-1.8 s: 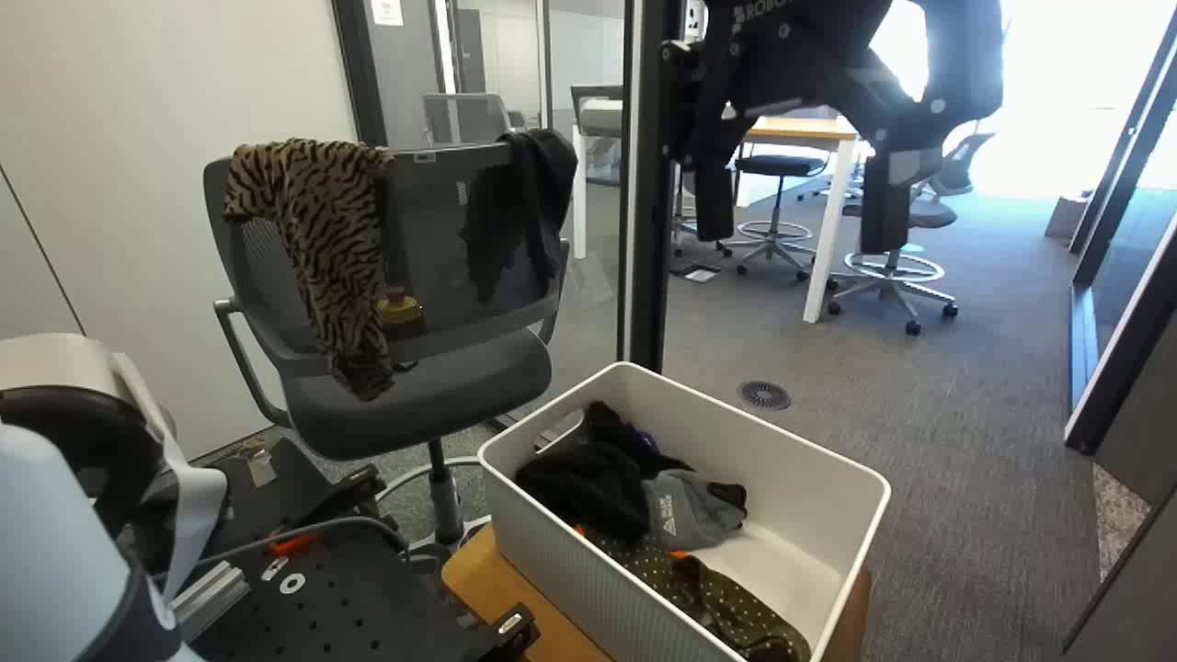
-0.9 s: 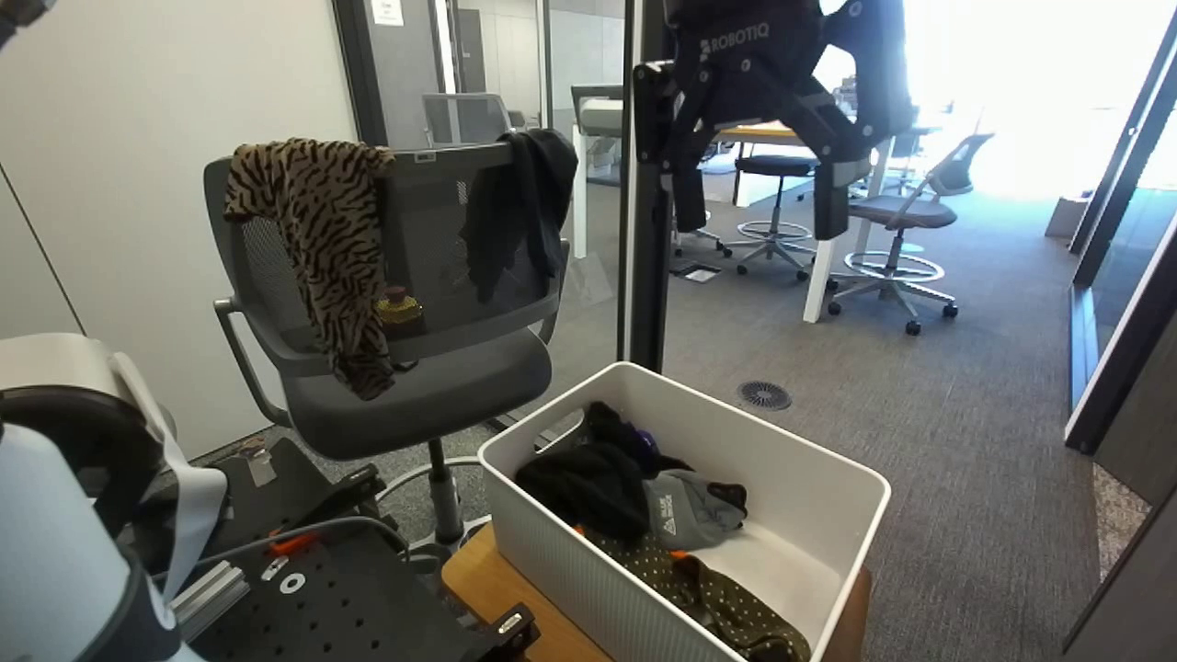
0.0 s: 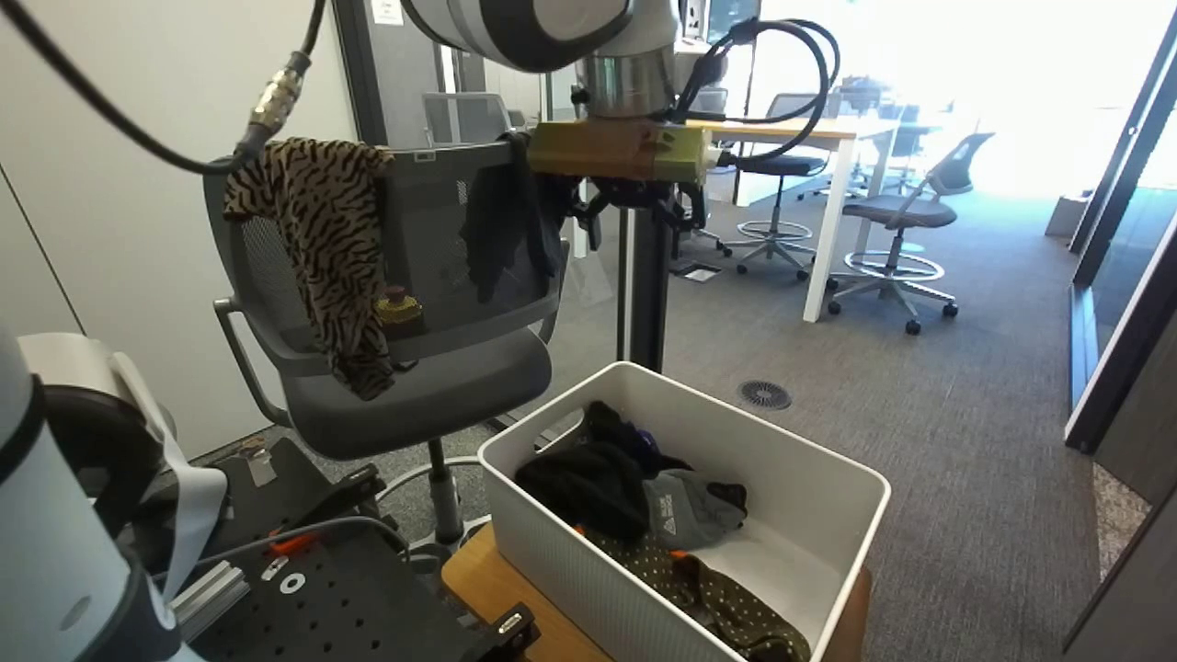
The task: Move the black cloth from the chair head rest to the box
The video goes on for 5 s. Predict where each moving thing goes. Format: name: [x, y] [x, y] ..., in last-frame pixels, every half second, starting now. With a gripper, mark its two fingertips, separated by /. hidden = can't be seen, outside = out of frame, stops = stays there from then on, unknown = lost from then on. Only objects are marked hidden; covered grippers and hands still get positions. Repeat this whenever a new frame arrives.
black cloth: [519, 206] [519, 206] [519, 206] [519, 206] [518, 206] [517, 206] [517, 204] [522, 187] [533, 151] [571, 85] [598, 102]
tiger-striped cloth: [326, 248] [326, 248] [326, 248] [326, 248] [326, 248] [326, 248] [325, 248] [324, 248] [321, 248] [308, 248] [296, 248]
gripper: [673, 256]/[599, 249] [626, 208]/[561, 208] [606, 199]/[548, 205] [579, 226]/[533, 238] [540, 211]/[503, 222] [524, 216]/[503, 220] [523, 219]/[521, 219] [537, 188]/[536, 188] [562, 96]/[560, 95] outside outside

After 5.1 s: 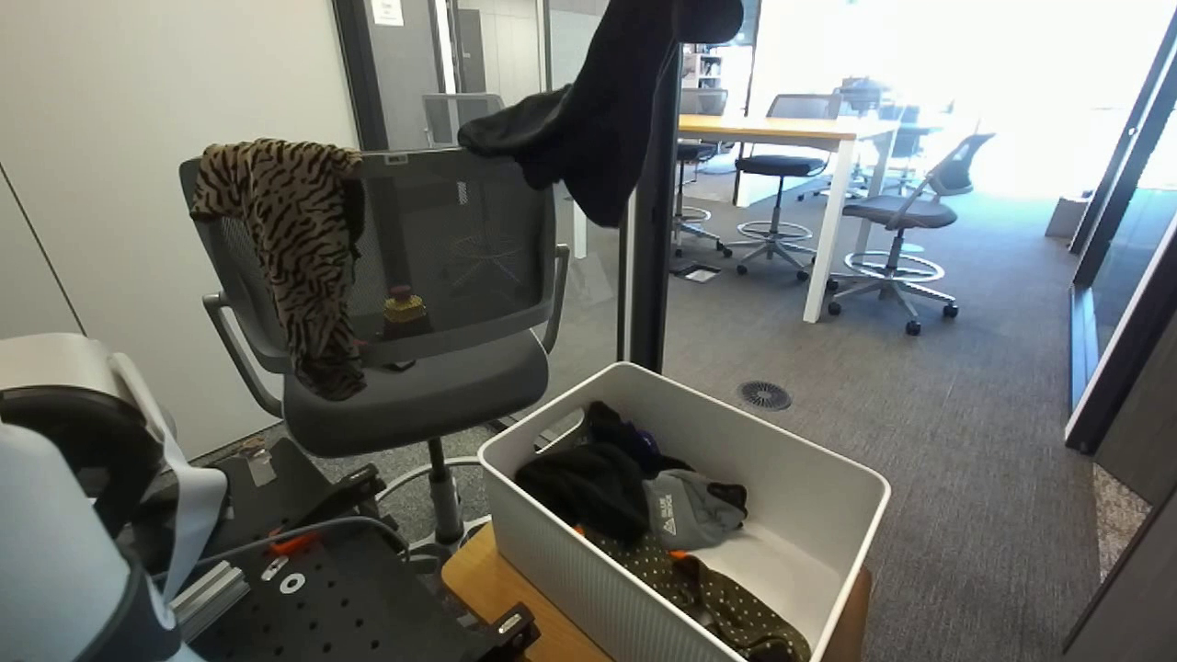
black cloth: [601, 105] [765, 314] [681, 416] [662, 468] [662, 487] [664, 491] [662, 497] [671, 500] [681, 502] stops
gripper: outside [714, 107]/[709, 107] [681, 289]/[677, 288] [677, 380]/[673, 379] [694, 424]/[691, 422] [704, 434]/[701, 433] [715, 440]/[696, 432] [742, 425]/[681, 401] [735, 347]/[649, 324] [692, 255]/[590, 247] [602, 156]/[507, 150]

